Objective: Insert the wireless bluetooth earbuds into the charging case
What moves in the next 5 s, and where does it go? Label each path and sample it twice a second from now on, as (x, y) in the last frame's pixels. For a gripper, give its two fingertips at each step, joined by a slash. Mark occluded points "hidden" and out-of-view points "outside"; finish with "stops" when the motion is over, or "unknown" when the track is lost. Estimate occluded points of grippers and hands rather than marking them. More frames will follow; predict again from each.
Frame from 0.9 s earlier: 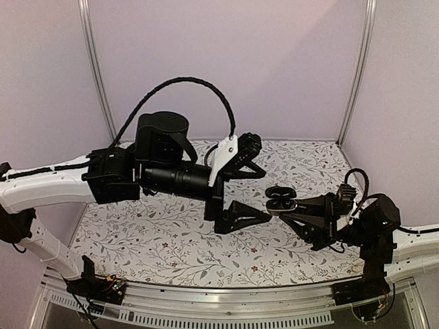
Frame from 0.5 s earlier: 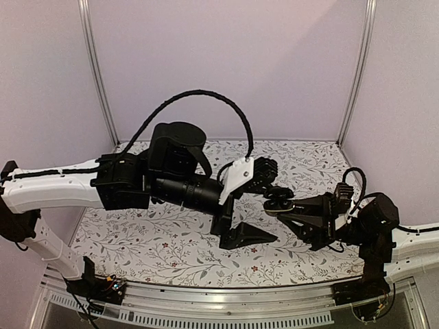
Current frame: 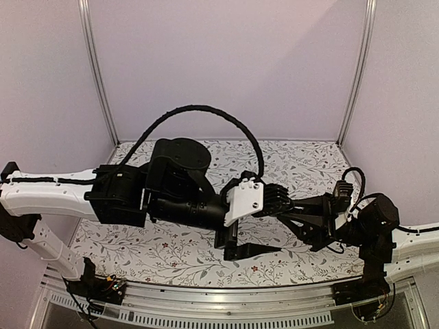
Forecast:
black earbud charging case: (279, 204) (272, 189) (265, 191) hidden hidden hidden (244, 170) (247, 190) (249, 195) stops
robot's left gripper: (280, 201)/(279, 251) (250, 179)/(262, 226) (252, 171)/(262, 206) (259, 182)/(263, 205) (257, 180)/(263, 207) (260, 185)/(264, 204) (239, 166)/(246, 180) (241, 190)/(247, 198) (245, 194)/(251, 201) (239, 190)/(254, 204) (193, 139)/(213, 143)
robot's right gripper: (279, 212)/(280, 203) (273, 197)/(274, 190) (262, 199)/(264, 194) (261, 199)/(263, 194) (261, 199)/(263, 195) (260, 201)/(262, 196) (283, 181)/(295, 167) (290, 186)/(303, 172) (288, 189)/(302, 176) (284, 191)/(299, 178) (291, 170)/(308, 162)

